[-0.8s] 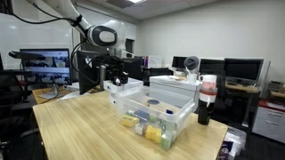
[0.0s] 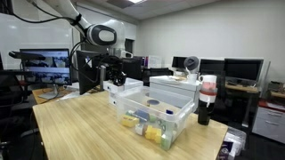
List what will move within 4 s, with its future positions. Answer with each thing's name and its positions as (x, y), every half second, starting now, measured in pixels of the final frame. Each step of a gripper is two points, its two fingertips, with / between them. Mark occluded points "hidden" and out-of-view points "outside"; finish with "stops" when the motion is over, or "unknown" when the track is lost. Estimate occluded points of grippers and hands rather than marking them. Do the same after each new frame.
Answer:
small white plastic drawer: (117, 86) (117, 86) (117, 86) (117, 86) (118, 86) (119, 86) (125, 85) stops
gripper: (116, 88)/(115, 88) (117, 88)/(116, 88) (117, 87)/(115, 87) (115, 72)/(106, 70) (103, 81)/(98, 79) (108, 89)/(108, 89) (116, 90)/(115, 90) (116, 94)/(112, 92) (115, 87)/(107, 85)

